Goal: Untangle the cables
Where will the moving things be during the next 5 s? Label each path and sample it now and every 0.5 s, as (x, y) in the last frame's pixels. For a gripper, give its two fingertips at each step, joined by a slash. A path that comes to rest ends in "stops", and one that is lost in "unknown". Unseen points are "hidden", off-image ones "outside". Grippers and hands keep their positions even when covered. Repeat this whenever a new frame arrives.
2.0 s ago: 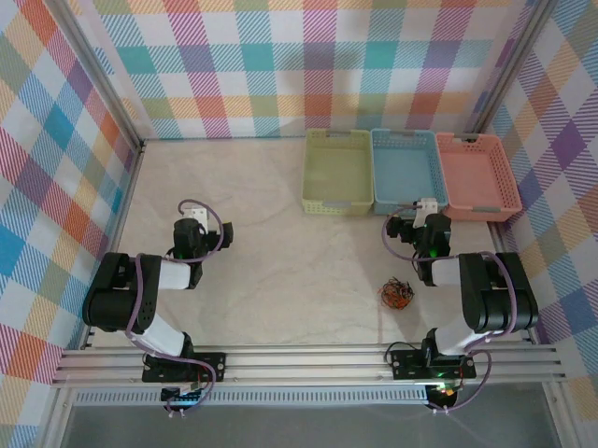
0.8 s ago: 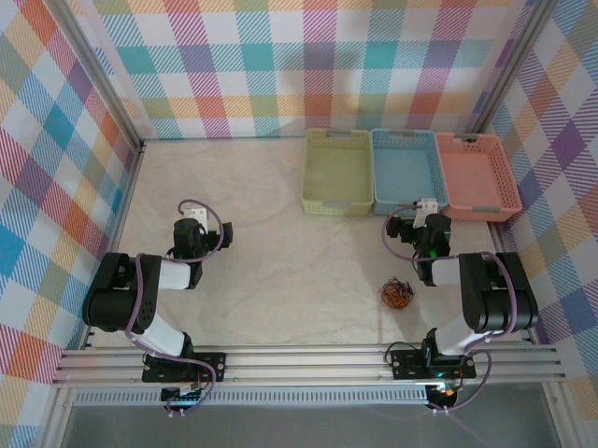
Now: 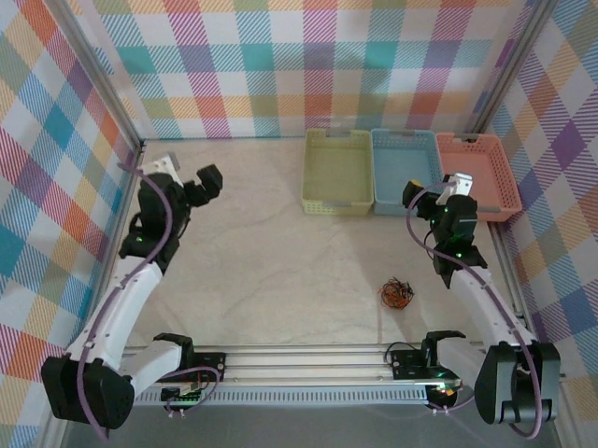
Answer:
green plastic basket: (337, 173) (337, 173) (337, 173) (337, 173) (328, 169) (301, 173) (274, 177) (267, 178) stops
blue plastic basket: (407, 173) (407, 173) (407, 173) (407, 173) (399, 167) (371, 169) (343, 172) (336, 173) stops
pink plastic basket: (477, 177) (477, 177) (477, 177) (477, 177) (469, 178) (441, 176) (412, 174) (406, 174) stops
robot's left gripper: (181, 181)/(212, 169) (200, 240)/(229, 227) (188, 259)/(218, 249) stops
robot's right gripper: (414, 182)/(448, 190) (417, 162)/(446, 174) (435, 155)/(457, 165) (432, 170)/(449, 175) (430, 176)/(432, 176) (399, 173)/(402, 173) (373, 174)/(375, 175) (359, 172)/(372, 173) (373, 160)/(394, 165) (388, 257)/(411, 265) (389, 277)/(412, 284)

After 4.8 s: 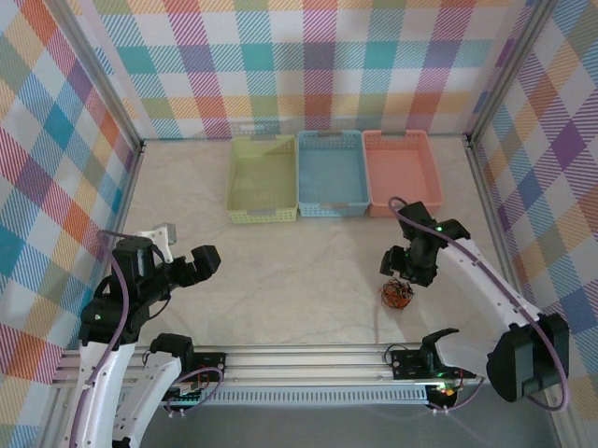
tangled multicolored cable bundle: (396, 293) (396, 293) (354, 258) (317, 231) (303, 236) (301, 236) (304, 231) stops
thin orange cable: (396, 295) (396, 295) (354, 261) (317, 234) (303, 238) (301, 239) (305, 234) stops
robot's left gripper: (184, 260)/(215, 251) (184, 261)/(215, 251) (184, 261)/(215, 251) (192, 257)/(222, 247) (252, 252)/(278, 249) (280, 213)/(304, 221) (282, 231)/(300, 241) (284, 229)/(300, 243) (288, 221)/(303, 226) (293, 241)/(308, 239) (295, 240)/(304, 236)
robot's right gripper: (388, 272)/(410, 279) (389, 288)/(408, 293) (385, 273)/(385, 273) (318, 231)/(319, 231) (306, 232)/(307, 232) (303, 233)/(303, 233) (308, 232)/(308, 232) stops

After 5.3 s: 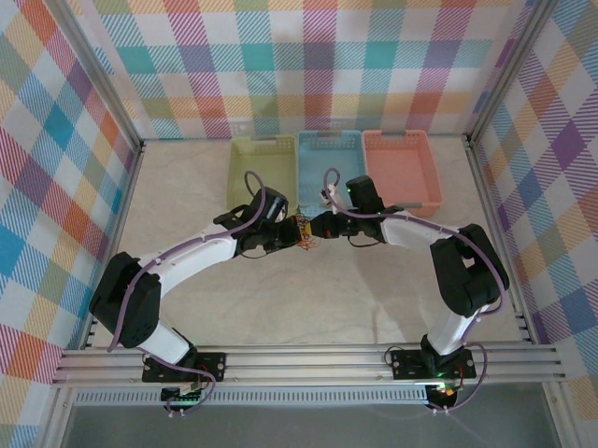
tangled multicolored cable bundle: (304, 231) (306, 233) (308, 233) (308, 233) (308, 234) (308, 236) (303, 246) (299, 246) (302, 251) (312, 268) (319, 256)
thin orange cable: (304, 233) (306, 236) (308, 236) (308, 236) (308, 236) (307, 238) (303, 248) (298, 248) (301, 248) (307, 258) (293, 226)
robot's left gripper: (299, 238)/(299, 238) (296, 241)/(296, 241) (290, 246)/(303, 244) (305, 245)/(316, 242) (300, 240)/(314, 235) (307, 235)/(307, 235) (301, 229)/(301, 229) (305, 235)/(305, 235) (310, 230)/(310, 230) (313, 217)/(313, 217) (263, 179)/(264, 179)
robot's right gripper: (308, 229)/(308, 229) (311, 231)/(311, 231) (312, 230)/(312, 230) (312, 230)/(312, 230) (312, 230)/(312, 230) (312, 230)/(312, 230) (314, 230)/(323, 229) (303, 242)/(310, 230) (295, 248)/(301, 235) (296, 241)/(299, 235) (302, 239)/(306, 236)

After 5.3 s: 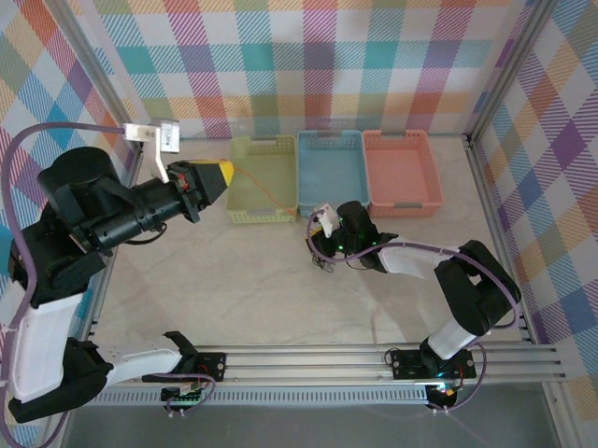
thin orange cable: (284, 206) (270, 197) (255, 188) (263, 202) (271, 215) (277, 229) (283, 242) (284, 249) stops
robot's left gripper: (232, 165)/(233, 166) (200, 159)/(201, 159) (173, 141)/(174, 141) (149, 158)/(149, 158) (197, 232)/(205, 231) (209, 253)/(244, 252) (261, 248)/(288, 248) (280, 231)/(301, 233) (267, 219)/(292, 232) (276, 222)/(297, 239) (286, 216)/(302, 231)
robot's right gripper: (307, 239)/(310, 236) (311, 237)/(315, 234) (313, 235)/(317, 233) (317, 236)/(322, 233) (320, 235)/(321, 234) (318, 236)/(319, 235) (317, 238)/(318, 237) (314, 240)/(315, 239) (309, 246)/(309, 245) stops

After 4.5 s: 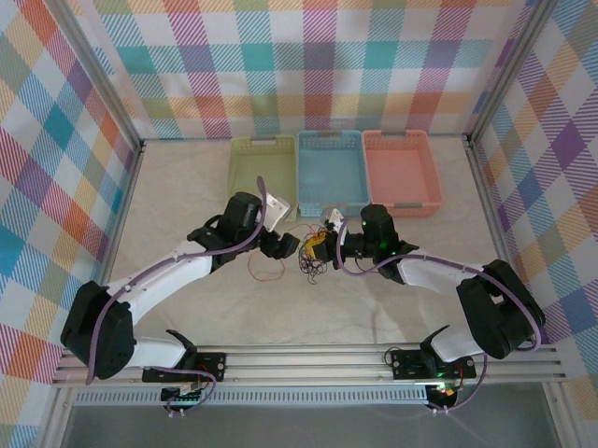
tangled multicolored cable bundle: (314, 254) (314, 254) (315, 253) (287, 243) (275, 246) (285, 261) (294, 271) (304, 271) (309, 268) (304, 260) (304, 257)
thin orange cable: (281, 253) (281, 251) (283, 248) (271, 246) (265, 255) (270, 274) (275, 285) (283, 288) (275, 281) (241, 258) (232, 232)
robot's left gripper: (276, 222)/(297, 239) (286, 216)/(302, 231) (294, 220)/(294, 220) (277, 211)/(277, 211) (275, 222)/(275, 222) (286, 244)/(286, 244) (295, 252)/(295, 252) (305, 258)/(305, 258) (308, 248)/(308, 248) (250, 209)/(250, 209) (213, 190)/(214, 190)
robot's right gripper: (306, 246)/(307, 245) (306, 247)/(307, 245) (306, 246)/(307, 245) (309, 243)/(315, 235) (303, 255)/(310, 237) (301, 252)/(309, 234) (295, 257)/(302, 239) (293, 253)/(296, 244) (292, 244)/(293, 242) (298, 237)/(300, 235) (308, 238)/(310, 236)

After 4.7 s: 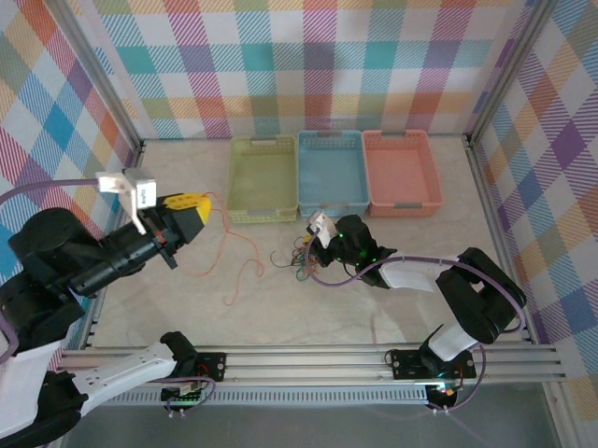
thin orange cable: (227, 249) (235, 220) (244, 191) (252, 161) (270, 179) (270, 186) stops
robot's left gripper: (214, 198)/(214, 199) (218, 177)/(219, 178) (236, 104)/(236, 104) (243, 87)/(243, 87) (262, 151)/(267, 152) (241, 155)/(263, 152) (262, 226)/(279, 223) (265, 235)/(281, 233) (270, 235)/(285, 233) (274, 234)/(289, 232) (286, 234)/(299, 233)
robot's right gripper: (305, 240)/(307, 238) (310, 236)/(313, 233) (315, 231)/(325, 223) (315, 230)/(326, 222) (314, 232)/(324, 223) (314, 232)/(324, 224) stops

